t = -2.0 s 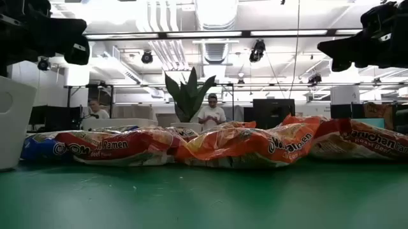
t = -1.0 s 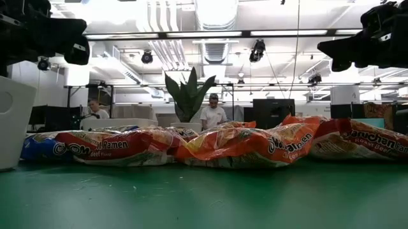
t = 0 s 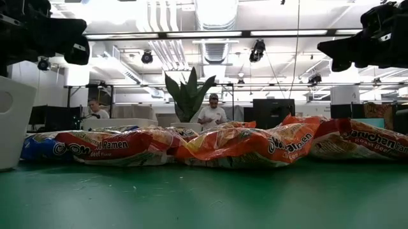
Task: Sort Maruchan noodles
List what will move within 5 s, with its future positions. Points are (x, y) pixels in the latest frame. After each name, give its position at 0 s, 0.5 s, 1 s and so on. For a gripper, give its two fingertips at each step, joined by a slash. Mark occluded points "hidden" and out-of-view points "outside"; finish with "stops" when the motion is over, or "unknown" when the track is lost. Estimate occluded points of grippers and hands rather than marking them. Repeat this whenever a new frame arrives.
robot's left gripper: (85, 25)/(85, 25) (85, 25)/(85, 25) (85, 19)/(85, 19) outside outside outside outside (170, 24)/(170, 24) (191, 62)/(191, 62) (199, 104)/(199, 104) (199, 114)/(199, 114)
robot's right gripper: (316, 58)/(316, 58) (316, 58)/(316, 58) (316, 58)/(316, 58) (315, 54)/(315, 54) (314, 54)/(314, 54) (308, 47)/(308, 47) (286, 51)/(286, 51) (274, 68)/(274, 69) (267, 89)/(267, 89) (259, 102)/(259, 102) (252, 95)/(258, 106)

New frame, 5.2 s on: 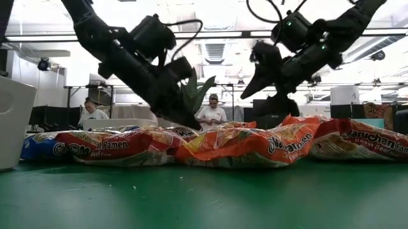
blue and yellow ramen packet: (199, 139) (206, 139) (214, 139) (217, 130) (232, 109) (275, 84) (321, 88) (321, 104) (322, 109) (327, 109) (331, 117)
robot's left gripper: (198, 127)/(198, 127) (194, 146)/(194, 146) (194, 146)/(194, 146) (195, 130)/(195, 130) (182, 67)/(182, 67) (182, 33)/(182, 33) stops
robot's right gripper: (242, 99)/(250, 115) (221, 117)/(232, 131) (216, 130)/(224, 138) (218, 119)/(218, 119) (232, 87)/(232, 87) (281, 69)/(281, 69) (315, 74)/(315, 74) (314, 91)/(314, 91) (322, 96)/(322, 96) (324, 89)/(324, 89) (325, 103)/(325, 103)

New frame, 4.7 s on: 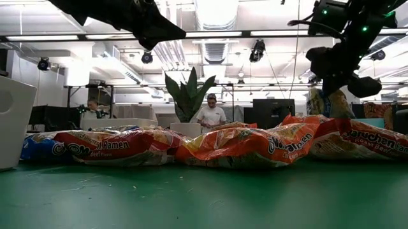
blue and yellow ramen packet: (330, 109) (331, 122) stops
blue Maruchan ramen packet: (74, 146) (74, 146) (74, 146) (74, 146) (74, 146) (74, 146) (74, 146) (74, 146) (74, 146) (67, 147) (64, 147)
robot's left gripper: (184, 35)/(184, 35) (184, 34)/(184, 34) (184, 34)/(184, 34) (181, 42)/(181, 42) (180, 44)/(180, 44) (164, 71)/(164, 67) (158, 90)/(161, 83) (160, 110)/(164, 103) (159, 143)/(164, 138) (160, 149)/(164, 144) (163, 146)/(164, 143)
robot's right gripper: (324, 94)/(324, 94) (327, 111)/(327, 111) (327, 112)/(324, 109) (320, 98)/(316, 90) (286, 63)/(287, 63) (277, 42)/(276, 46) (274, 47)/(272, 50) (277, 33)/(275, 36) (279, 38)/(277, 41) stops

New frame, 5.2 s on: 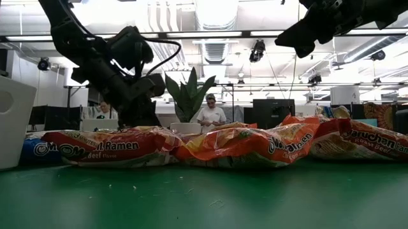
red ramen packet: (153, 138) (152, 104) (119, 79) (107, 92) (110, 104) (111, 115) (107, 121) (102, 123) stops
robot's left gripper: (164, 142)/(165, 141) (165, 98)/(165, 97) (118, 71)/(119, 71) (106, 89)/(107, 90) (114, 106)/(114, 106) (112, 116)/(113, 117) (111, 122)/(111, 123) (105, 118)/(108, 124) (116, 102)/(120, 107) (155, 80)/(155, 77) (167, 74)/(166, 70)
robot's right gripper: (279, 38)/(277, 41) (279, 38)/(277, 41) (279, 38)/(277, 41) (279, 38)/(277, 41) (279, 39)/(277, 41) (279, 38)/(277, 41) (279, 39)/(277, 42) (279, 39)/(277, 42) (279, 39)/(277, 42) (277, 66)/(276, 69) (257, 70)/(258, 73)

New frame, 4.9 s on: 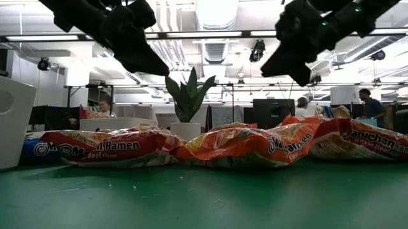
orange ramen packet: (235, 135) (235, 135) (235, 135) (230, 136) (220, 138) (216, 132) (219, 130) (222, 127) (223, 120) (209, 63) (135, 11)
robot's left gripper: (167, 73)/(166, 70) (169, 71)/(168, 67) (171, 69)/(171, 66) (172, 69)/(171, 66) (174, 65)/(173, 62) (200, 69)/(201, 65) (216, 103)/(222, 102) (220, 119)/(226, 121) (220, 109)/(220, 109) (209, 30)/(209, 30) outside
robot's right gripper: (262, 70)/(262, 73) (249, 84)/(252, 88) (259, 109)/(254, 104) (250, 136)/(244, 128) (240, 135)/(240, 133) (235, 127)/(235, 127) (236, 127)/(236, 127) (236, 125)/(236, 125) (237, 76)/(237, 76) (265, 28)/(265, 28) (272, 27)/(272, 27)

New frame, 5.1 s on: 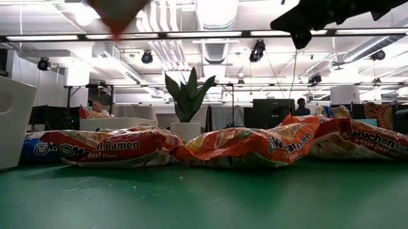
orange ramen packet: (117, 1) (40, 30) (3, 50) hidden hidden hidden hidden hidden hidden hidden hidden
robot's left gripper: outside outside outside outside outside outside (54, 18)/(54, 18) (118, 71)/(118, 71) (139, 110)/(139, 110) (150, 115)/(150, 115) (158, 121)/(154, 120)
robot's right gripper: (272, 25)/(272, 25) (270, 29)/(270, 29) (267, 33)/(267, 33) (267, 33)/(267, 33) (267, 33)/(267, 33) (268, 34)/(268, 34) (268, 35)/(268, 35) (270, 39)/(270, 39) (271, 44)/(271, 44) (272, 48)/(272, 48) (272, 48)/(272, 48)

